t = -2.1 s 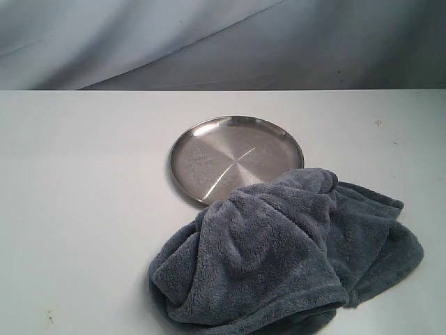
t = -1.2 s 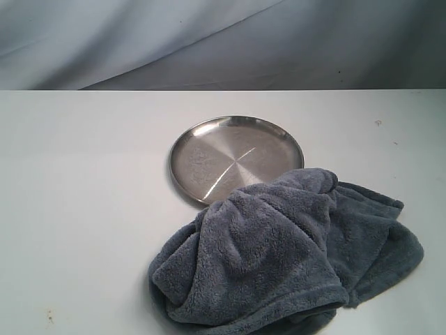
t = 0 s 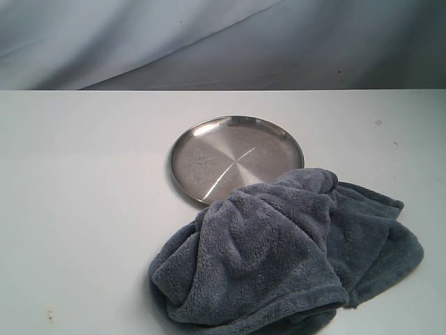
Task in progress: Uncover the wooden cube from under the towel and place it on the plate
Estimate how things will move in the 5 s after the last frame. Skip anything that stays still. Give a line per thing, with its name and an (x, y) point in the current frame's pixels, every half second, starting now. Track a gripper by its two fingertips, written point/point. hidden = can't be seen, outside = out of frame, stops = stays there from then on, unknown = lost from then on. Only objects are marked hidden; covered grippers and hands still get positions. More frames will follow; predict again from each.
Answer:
robot's right gripper: outside outside outside (352, 258)/(352, 258) (336, 245)/(336, 245) (365, 187)/(365, 187) (263, 153)/(263, 153) (198, 278)/(198, 278) (317, 285)/(317, 285) (380, 187)/(380, 187) (260, 162)/(260, 162)

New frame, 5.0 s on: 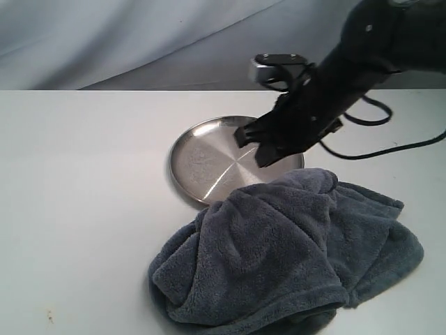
robot's right gripper: (260, 162)/(260, 162) (160, 280)/(160, 280) (279, 318)/(279, 318) (377, 211)/(377, 211) (359, 172)/(359, 172) (287, 149)/(287, 149) (180, 251)/(180, 251) (320, 286)/(320, 286) (323, 197)/(323, 197) (262, 251)/(298, 214) (274, 246)/(282, 236)

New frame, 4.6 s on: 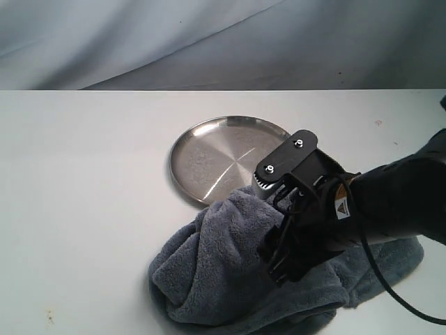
grey towel: (282, 253) (287, 242) (291, 232) (297, 224) (302, 229) (298, 237) (297, 238) (297, 238) (311, 212) (340, 183) (355, 176)
robot's right gripper: (263, 255)/(296, 221) (273, 235)/(274, 234) (251, 149)/(252, 148) (320, 125)/(322, 124) (347, 172)/(348, 171) (328, 170)/(367, 162) (258, 186)/(296, 160) (253, 205)/(283, 183) (268, 148)/(270, 147) (359, 96)/(362, 96) (384, 82)/(387, 82)

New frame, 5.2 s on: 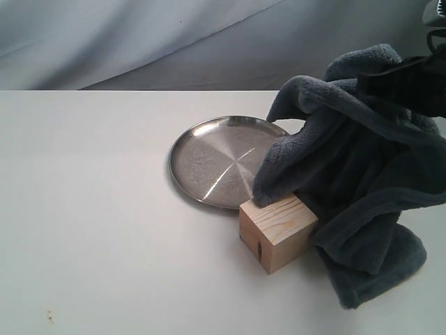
grey towel: (358, 173) (374, 189) (373, 211) (373, 211) (371, 208) stops
robot's right gripper: (388, 72)/(391, 72) (425, 83)/(428, 82) (366, 148)/(369, 148) (346, 150)/(379, 147) (326, 107)/(364, 101) (297, 142)/(331, 133) (273, 190)/(302, 171) (296, 193)/(329, 177) (267, 199)/(301, 181) (243, 221)/(295, 186) (244, 244)/(297, 212)

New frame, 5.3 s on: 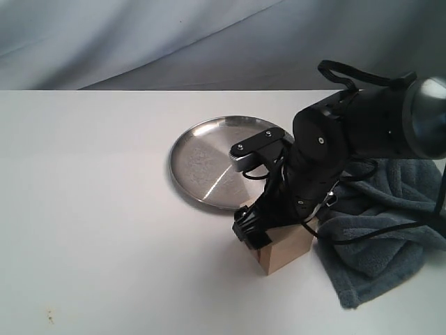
wooden cube: (278, 228) (276, 232) (261, 203) (249, 168) (245, 154) (240, 155) stops
robot's right gripper: (247, 245)/(295, 216) (251, 243)/(294, 218) (243, 220)/(287, 198) (216, 157)/(258, 142) (221, 157)/(260, 145) (219, 158)/(260, 146) (212, 121)/(261, 103) (317, 96)/(343, 87) outside outside outside

